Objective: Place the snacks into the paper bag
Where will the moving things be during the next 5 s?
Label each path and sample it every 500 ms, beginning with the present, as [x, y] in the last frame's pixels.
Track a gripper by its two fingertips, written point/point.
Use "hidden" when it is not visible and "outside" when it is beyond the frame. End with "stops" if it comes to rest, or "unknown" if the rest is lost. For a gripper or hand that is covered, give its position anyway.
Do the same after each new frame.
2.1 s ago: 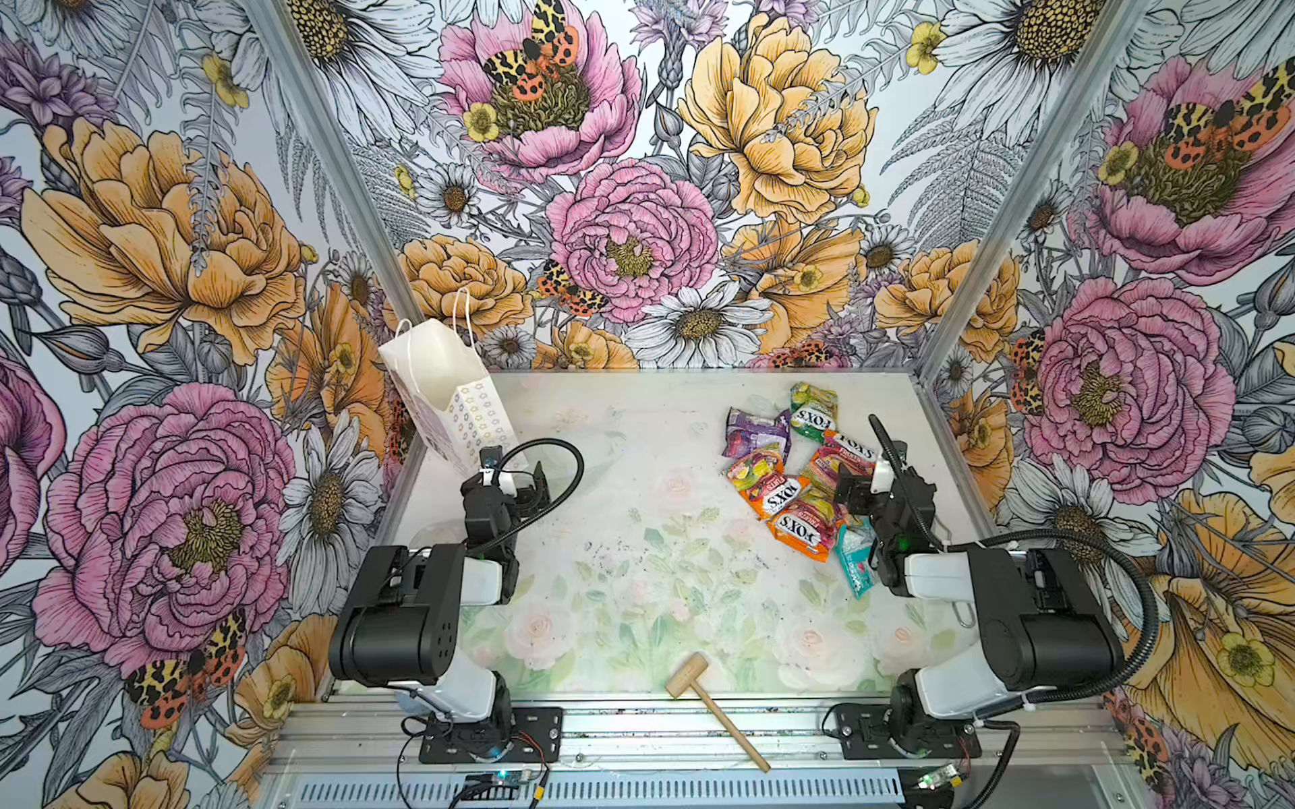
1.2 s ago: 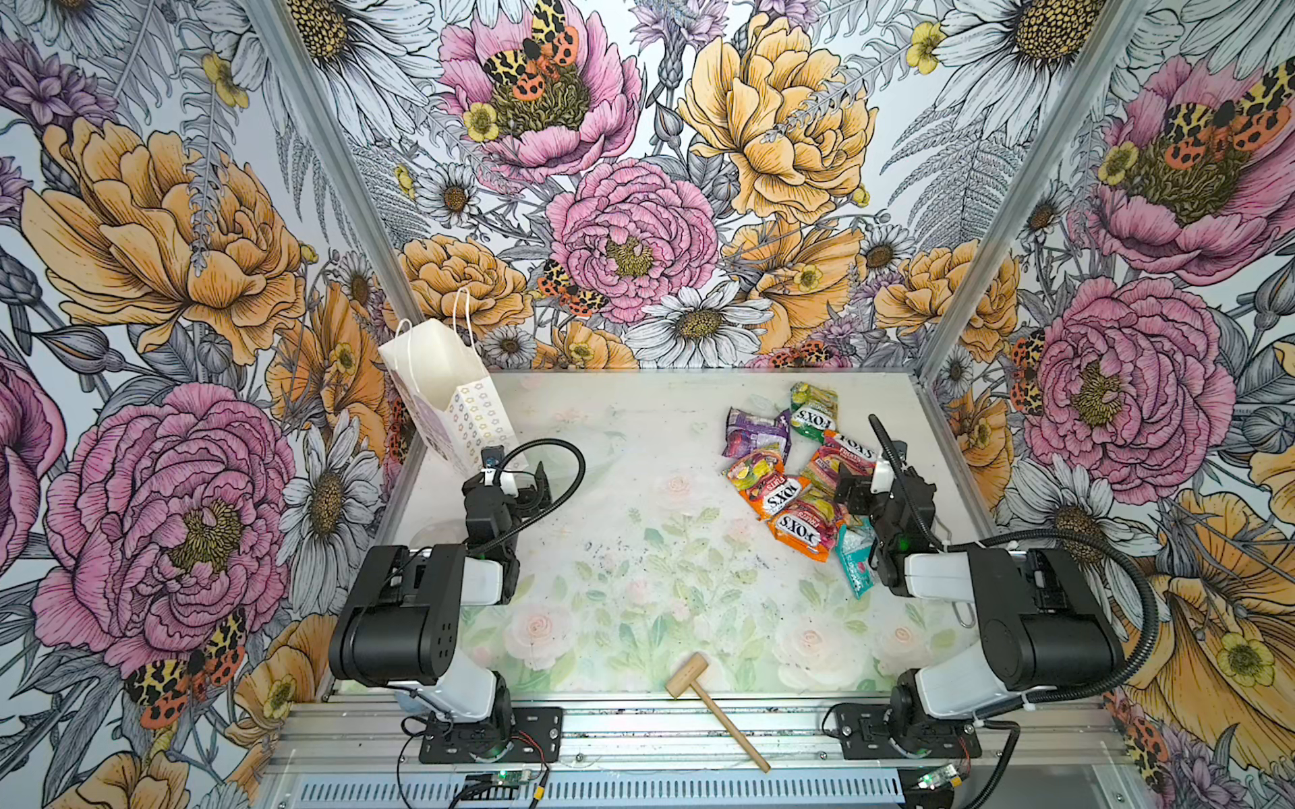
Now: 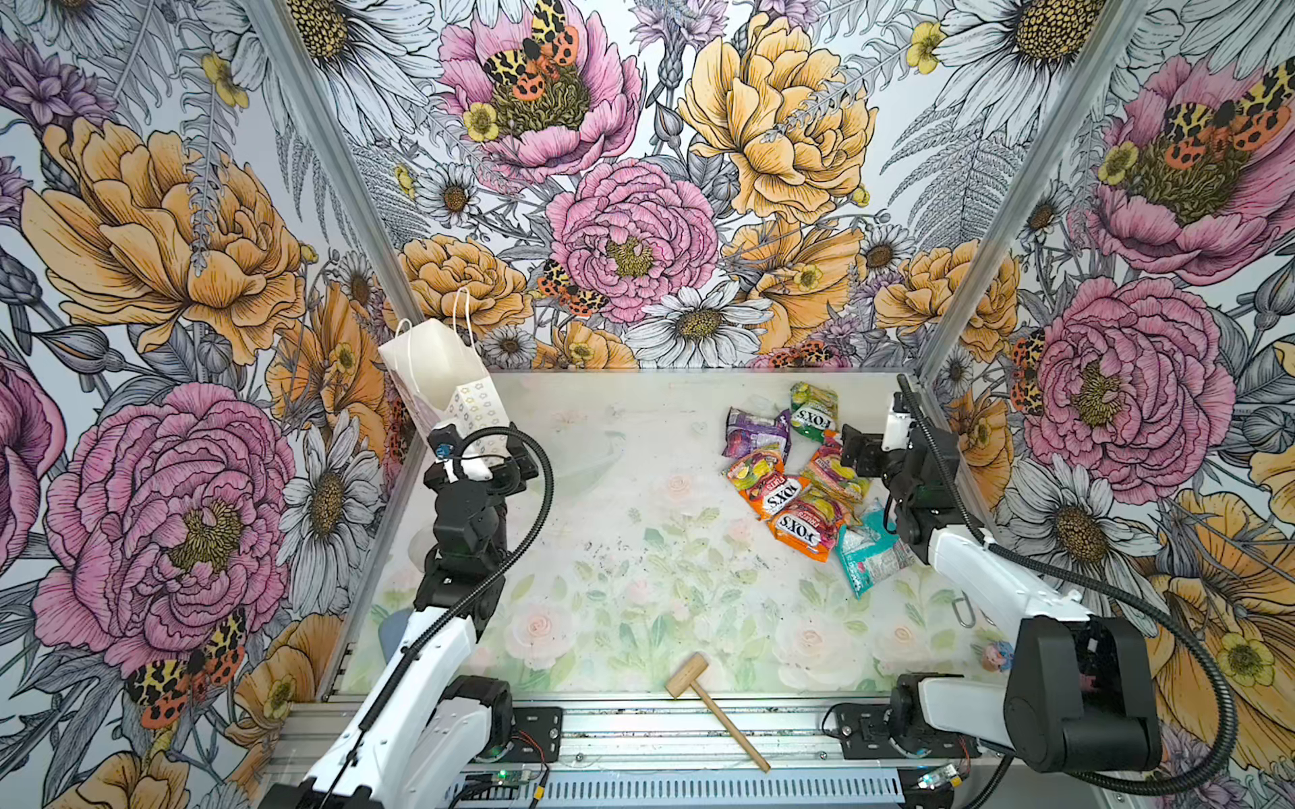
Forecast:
robot's left gripper: [454, 444]/[512, 427] [401, 445]/[450, 399] [397, 434]/[444, 386] [389, 427]/[435, 379] [387, 421]/[433, 372] [372, 427]/[418, 377] [373, 429]/[418, 381] [383, 421]/[428, 376] stops
robot's right gripper: [844, 428]/[895, 430] [791, 400]/[833, 393] [761, 394]/[800, 387] [746, 389]/[785, 382] [747, 388]/[787, 381] [749, 392]/[789, 385] [748, 400]/[789, 392] [750, 409]/[791, 399] [750, 411]/[791, 402] [748, 416]/[789, 407] [747, 420]/[787, 412]

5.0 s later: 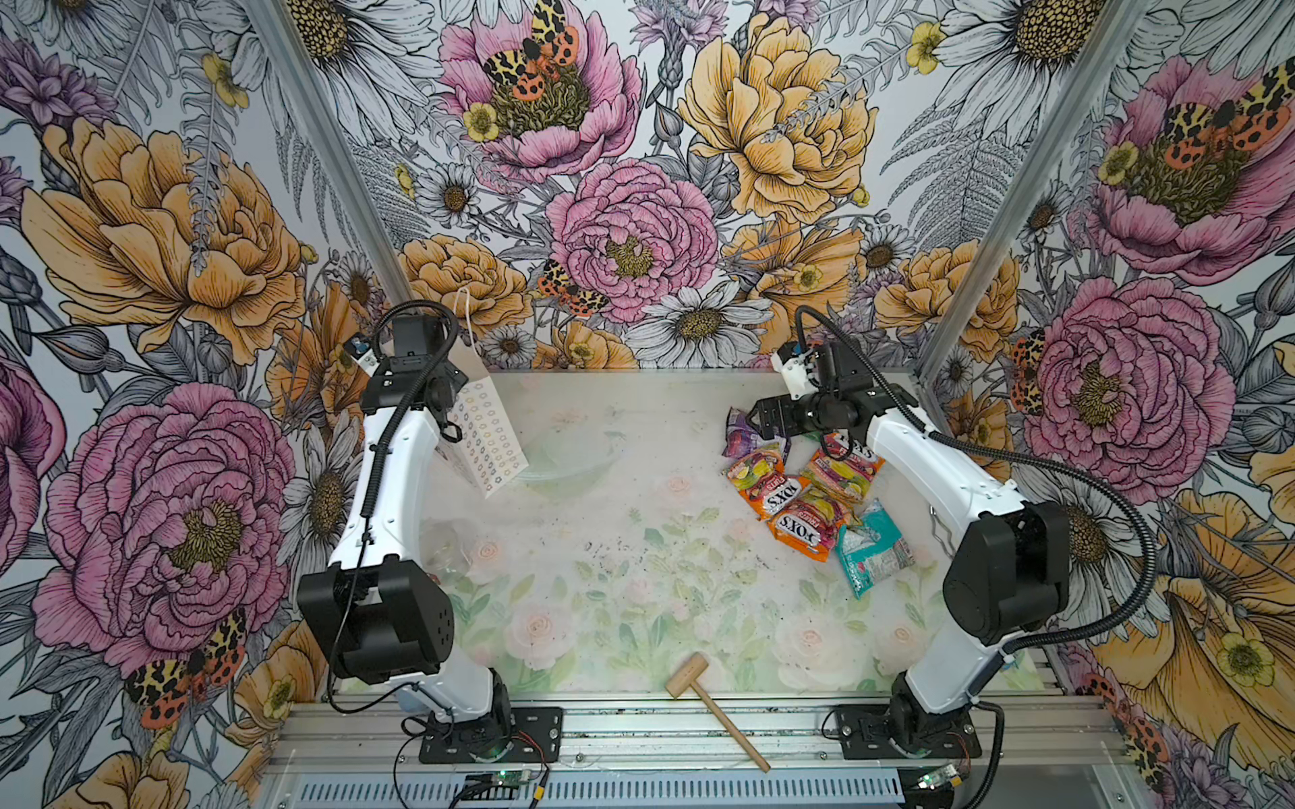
white paper bag: [455, 407] [455, 407] [455, 407] [455, 407] [455, 407] [455, 407] [455, 407] [455, 409] [475, 408] [506, 407] [559, 404]
robot's left gripper: [389, 419]/[432, 379] [396, 418]/[434, 385] [398, 419]/[432, 390] [399, 416]/[427, 391] [402, 416]/[425, 395] [405, 414]/[423, 398] [415, 406]/[417, 405] [419, 405]/[420, 405] [441, 406]/[441, 406] [471, 408]/[471, 407] [524, 403]/[525, 403]

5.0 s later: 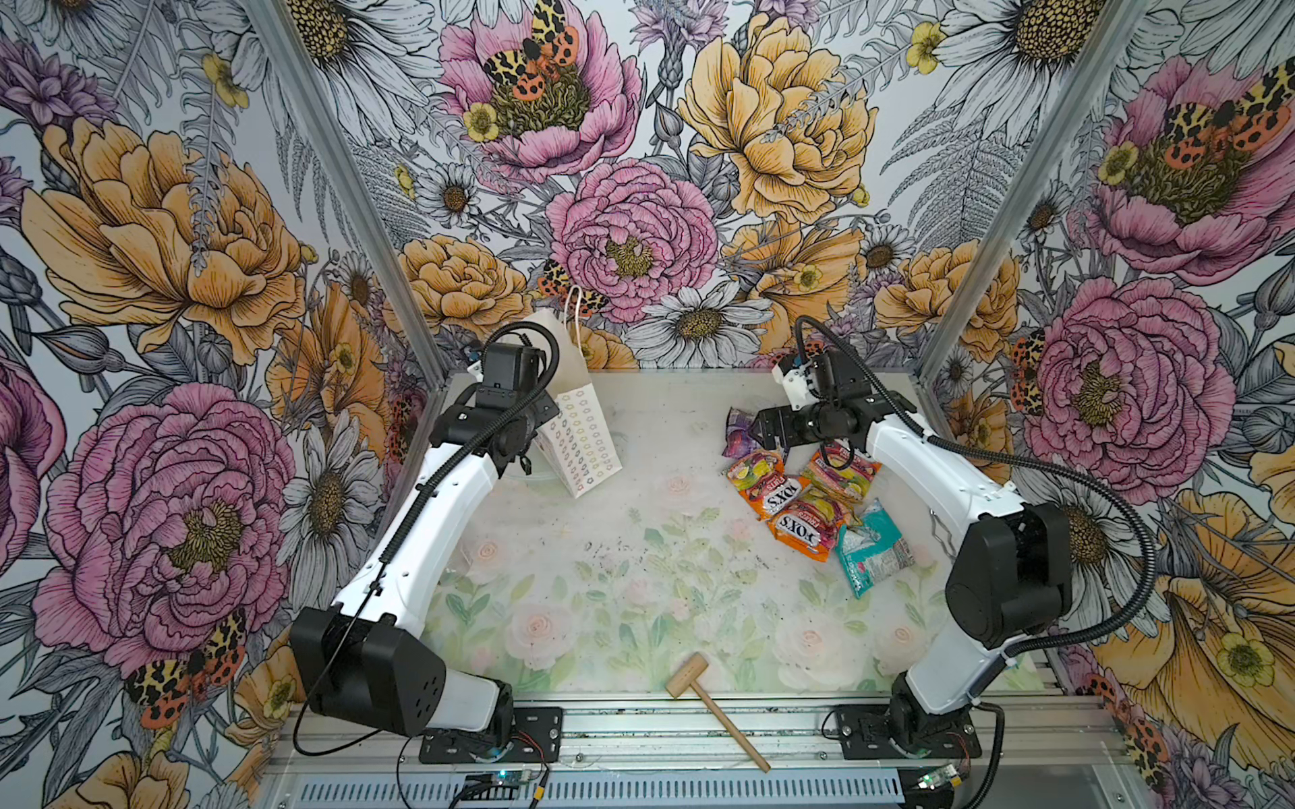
white paper bag: [559, 404] [609, 409] [639, 419] [656, 431] [655, 428] [662, 431] [669, 436] stops
robot's left gripper: [524, 403]/[525, 403] [572, 407]/[573, 407] [600, 416]/[600, 416] [616, 419]/[616, 419] [620, 420]/[620, 420] [627, 420]/[628, 420] stops
robot's right gripper: [749, 432]/[788, 426] [751, 434]/[790, 430] [752, 435]/[793, 437] [752, 458]/[796, 458] [760, 486]/[802, 477] [763, 483]/[800, 470] [755, 489]/[790, 475] [755, 489]/[785, 477] [763, 485]/[772, 482] [761, 490]/[766, 489] [767, 464]/[772, 463]

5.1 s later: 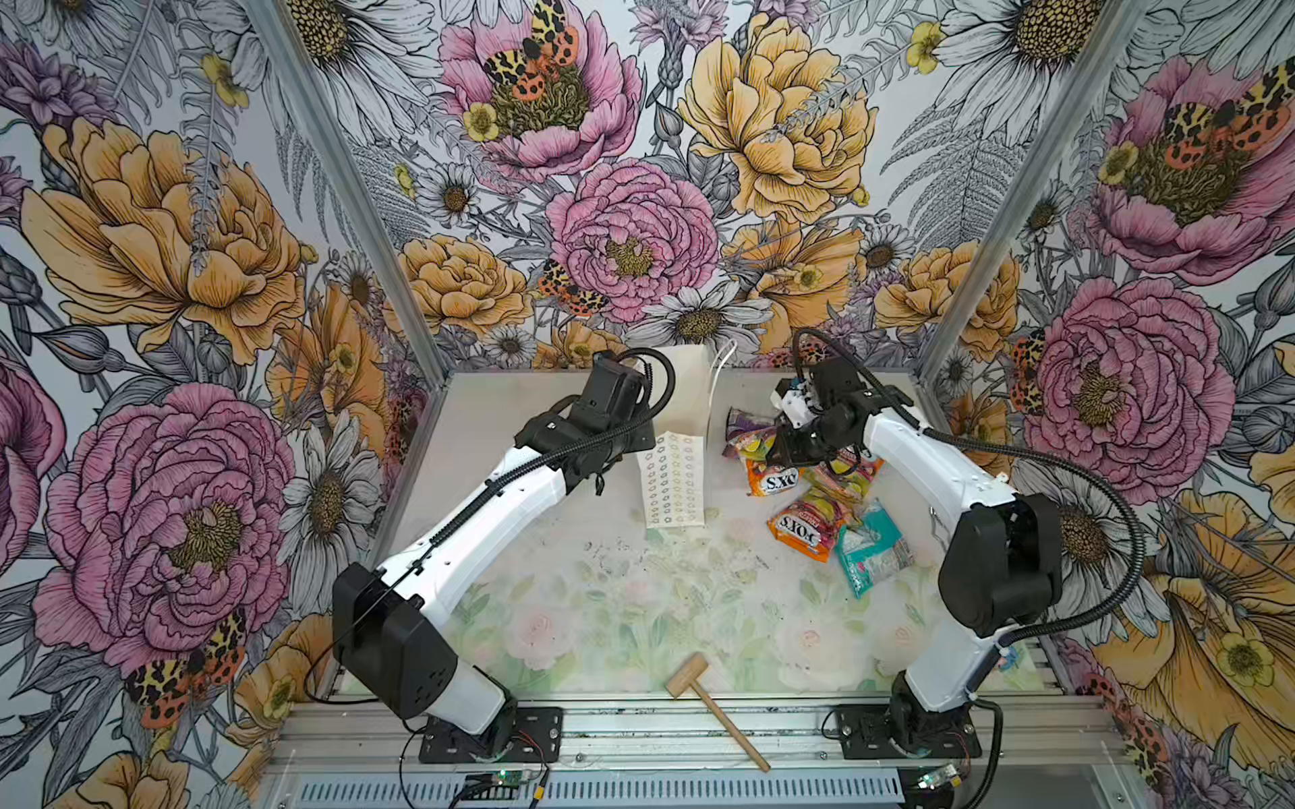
orange Fox's candy packet: [767, 461] [773, 418] [778, 337] [757, 299] [720, 310] [694, 326] [688, 332] [695, 322] [694, 338] [696, 365] [691, 387]
robot's right gripper: [768, 460]/[774, 460] [775, 423]/[780, 423] [793, 331]/[797, 331] [735, 275]/[739, 275] [702, 297]/[707, 297] [698, 327]/[703, 327] [692, 335]/[696, 334] [701, 314]/[706, 313] [699, 328]/[704, 327] [694, 354]/[699, 352] [693, 377]/[697, 376]

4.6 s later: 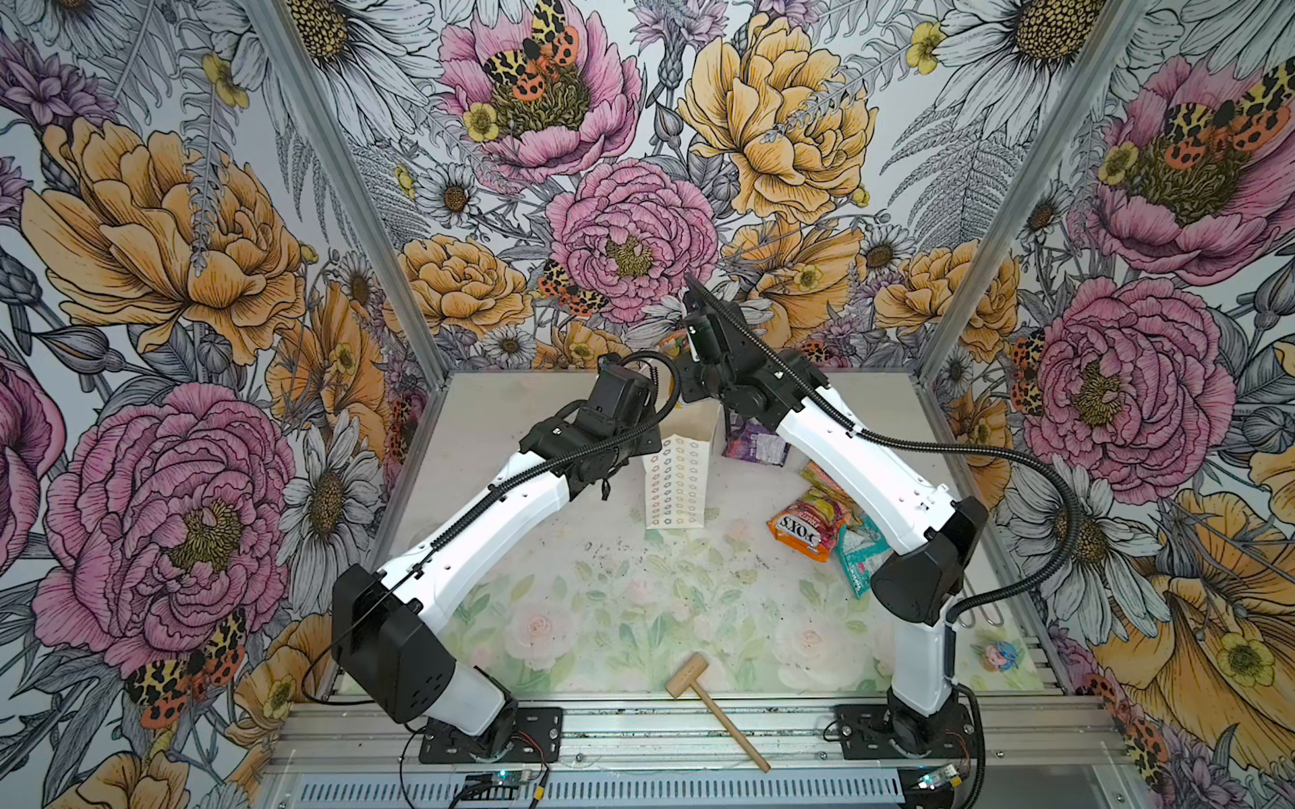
orange Fox's candy packet: [694, 376] [690, 390] [694, 388] [692, 402] hidden hidden hidden hidden hidden hidden hidden
robot's right gripper: [693, 362]/[698, 360] [693, 378]/[697, 377] [689, 379]/[694, 379] [682, 393]/[692, 392] [674, 392]/[695, 389] [684, 373]/[715, 367] [737, 371]/[772, 367] [784, 424]/[828, 427] [786, 507]/[839, 515] [781, 525]/[833, 533] [782, 534]/[821, 539]

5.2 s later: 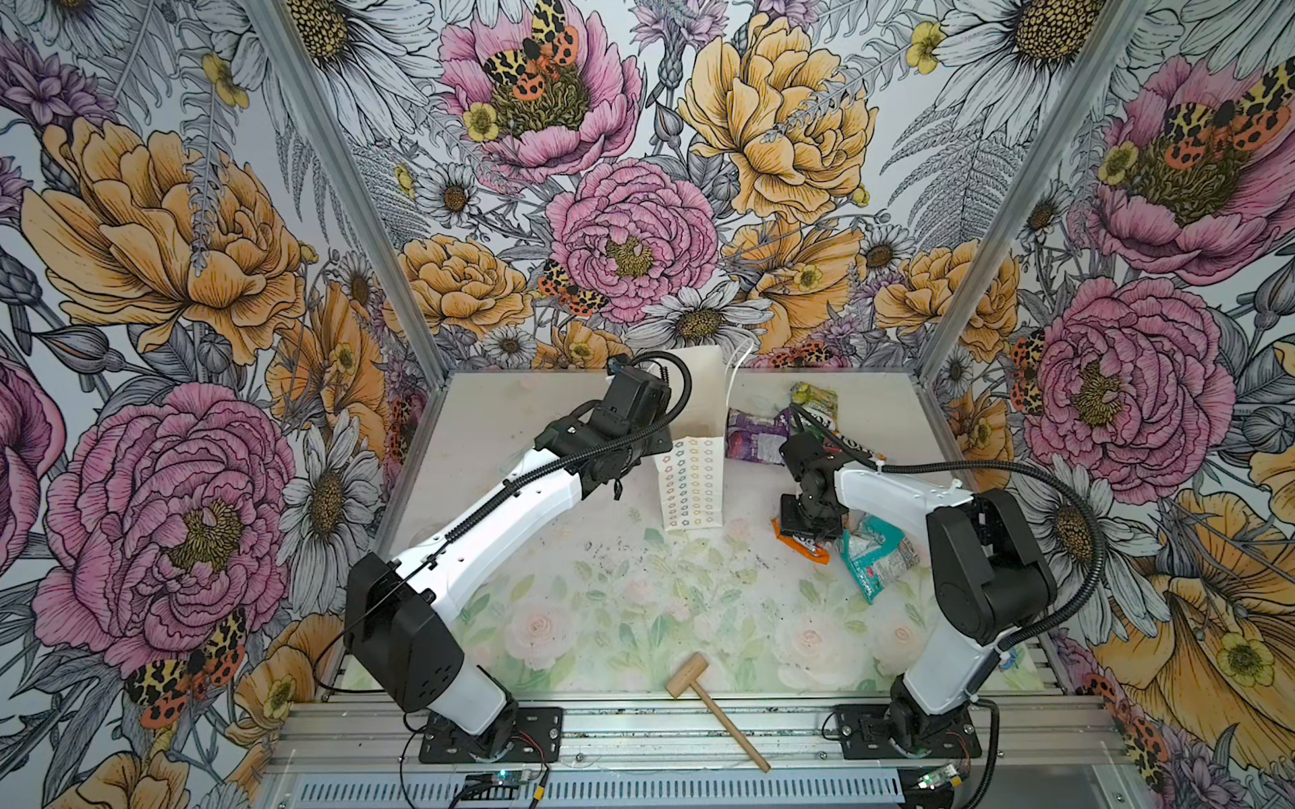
orange Fox's candy packet: [813, 524] [813, 520] [808, 466] [814, 334] [761, 259] [715, 301] [711, 340] [716, 328] [704, 319] [695, 341] [703, 354]
robot's right gripper: [787, 533]/[812, 536] [792, 530]/[801, 531] [782, 475]/[790, 477] [790, 343]/[798, 344] [734, 266]/[741, 267] [687, 305]/[694, 306] [688, 356]/[696, 357] [697, 326]/[704, 326] [679, 322]/[687, 323] [672, 354]/[680, 355] [681, 365]/[688, 366]

